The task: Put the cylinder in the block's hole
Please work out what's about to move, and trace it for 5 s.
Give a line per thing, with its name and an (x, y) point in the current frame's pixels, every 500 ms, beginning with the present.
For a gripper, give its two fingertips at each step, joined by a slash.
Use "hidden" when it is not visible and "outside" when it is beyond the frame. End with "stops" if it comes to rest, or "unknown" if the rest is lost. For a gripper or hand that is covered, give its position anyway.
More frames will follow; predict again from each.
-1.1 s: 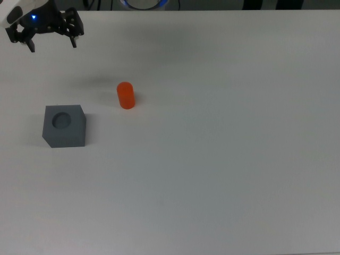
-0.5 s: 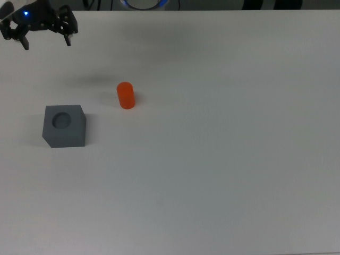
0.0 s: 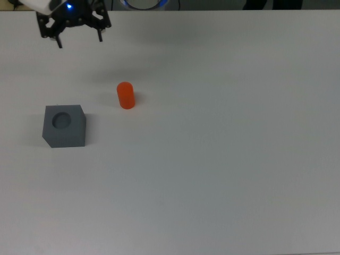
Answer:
orange cylinder: (126, 96) (126, 96) (125, 96) (124, 97) (81, 101) (58, 117) (55, 113) (59, 104) stops
gray block with round hole: (64, 126) (64, 126) (64, 126) (64, 126) (64, 126) (64, 126) (65, 124) (65, 117) stops
gripper: (63, 46)/(100, 40) (105, 76)/(136, 67) (115, 98)/(142, 88) (121, 98)/(136, 93) (71, 99)/(90, 98) (46, 117)/(66, 117) (46, 110)/(65, 110) (46, 103)/(70, 102) (30, 65)/(69, 65) (27, 56)/(67, 56) (27, 56)/(67, 56)

